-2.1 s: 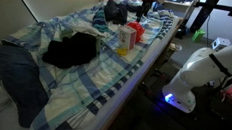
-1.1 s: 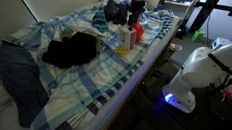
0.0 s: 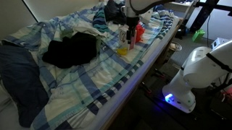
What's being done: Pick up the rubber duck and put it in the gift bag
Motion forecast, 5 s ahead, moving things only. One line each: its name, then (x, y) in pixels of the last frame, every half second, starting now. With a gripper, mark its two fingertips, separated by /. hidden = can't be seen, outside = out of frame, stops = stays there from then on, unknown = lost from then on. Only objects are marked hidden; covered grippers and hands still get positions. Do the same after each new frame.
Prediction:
white and pink gift bag: (127, 38) (127, 38) (127, 38) (127, 37) (126, 37) (125, 37) (125, 36) stops
gripper: (132, 36)/(129, 43) (133, 41)/(131, 48) (132, 42)/(130, 49) (133, 42)/(130, 49) (130, 45)/(128, 52) (126, 46)/(123, 53) (125, 47)/(122, 54) (124, 47)/(121, 54) (122, 47)/(120, 54) (123, 49)/(120, 55) (122, 51)/(120, 55)

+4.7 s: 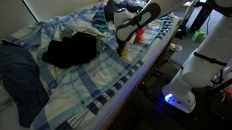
yellow rubber duck: (123, 52) (123, 52) (123, 51) (123, 51) (123, 51) (123, 51) (123, 51) (123, 51) (122, 50) (121, 49) (121, 47)
gripper: (123, 50)/(120, 55) (121, 51)/(120, 55) (117, 45)/(115, 48) (114, 35)/(112, 39) (119, 35)/(116, 43) (128, 43)/(125, 50) (128, 44)/(124, 51) (125, 47)/(122, 54) (124, 50)/(122, 53) (122, 50)/(120, 52) (121, 49)/(120, 52)

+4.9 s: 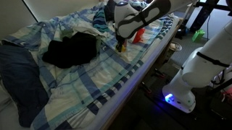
yellow rubber duck: (121, 48) (119, 43) (118, 38) (116, 34) (115, 32) (115, 27) (116, 17) (119, 17) (122, 18) (122, 21) hidden
gripper: (121, 49)/(120, 51) (121, 48)/(119, 51) (119, 42)/(118, 45) (116, 33)/(115, 36) (117, 34)/(115, 37) (114, 28)/(112, 31) (114, 17)/(112, 19) (120, 15)/(118, 17) (123, 19)/(121, 21) (123, 22)/(121, 24) (123, 24)/(120, 25)

